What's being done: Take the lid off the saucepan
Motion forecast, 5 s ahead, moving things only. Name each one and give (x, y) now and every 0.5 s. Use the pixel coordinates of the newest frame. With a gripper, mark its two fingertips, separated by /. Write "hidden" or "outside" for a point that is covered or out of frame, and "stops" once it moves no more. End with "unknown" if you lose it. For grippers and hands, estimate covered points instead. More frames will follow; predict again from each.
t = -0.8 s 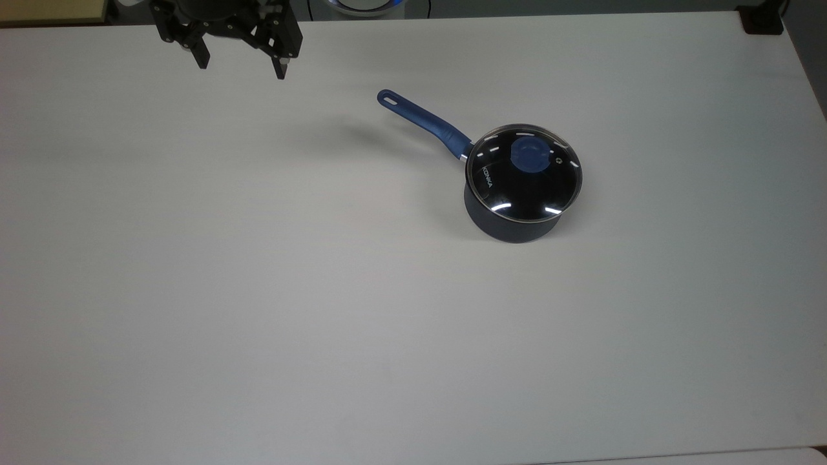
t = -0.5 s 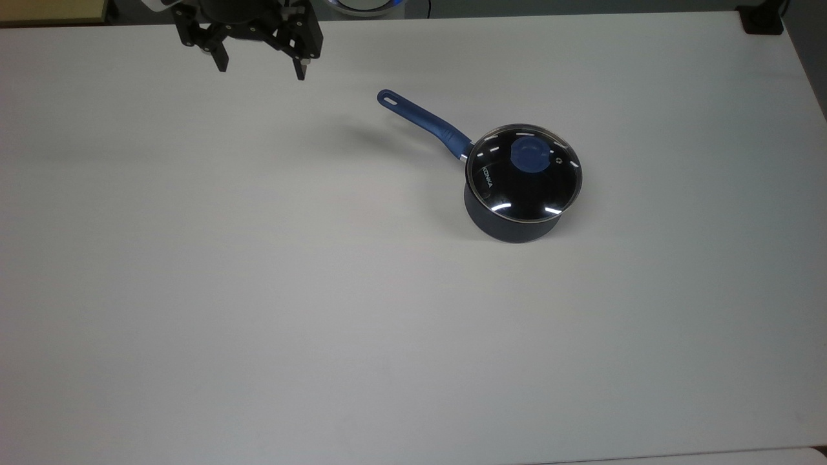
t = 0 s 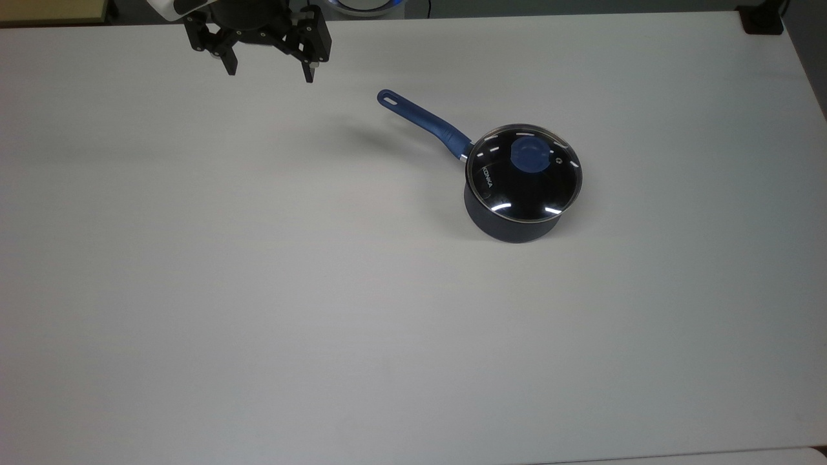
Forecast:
gripper: (238, 69)/(308, 76) (253, 74)/(322, 79) (339, 87)/(410, 83) (459, 132)/(524, 125) (505, 149)/(561, 138) (515, 168)/(565, 160) (524, 168)/(560, 162) (520, 151)/(559, 144) (515, 146)/(560, 137) (520, 145)/(562, 136) (522, 145)/(557, 137)

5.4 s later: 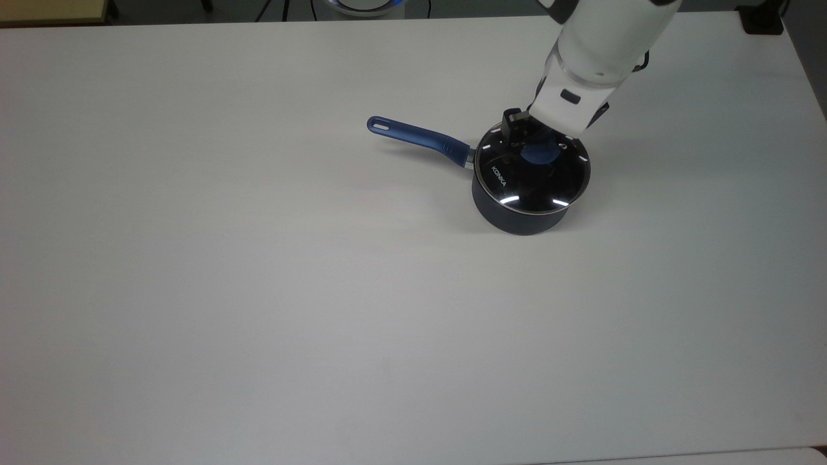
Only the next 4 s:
glass lid with blue knob: (532, 165) (474, 172) (371, 195) (306, 224) (302, 234) stops
gripper: (522, 145)/(557, 137) (487, 135)/(526, 130) (343, 167)/(383, 166) (284, 203)/(322, 204) (287, 212)/(323, 212) (286, 212)/(323, 212) (274, 210)/(332, 212) (276, 146)/(340, 158) (271, 75)/(340, 88)

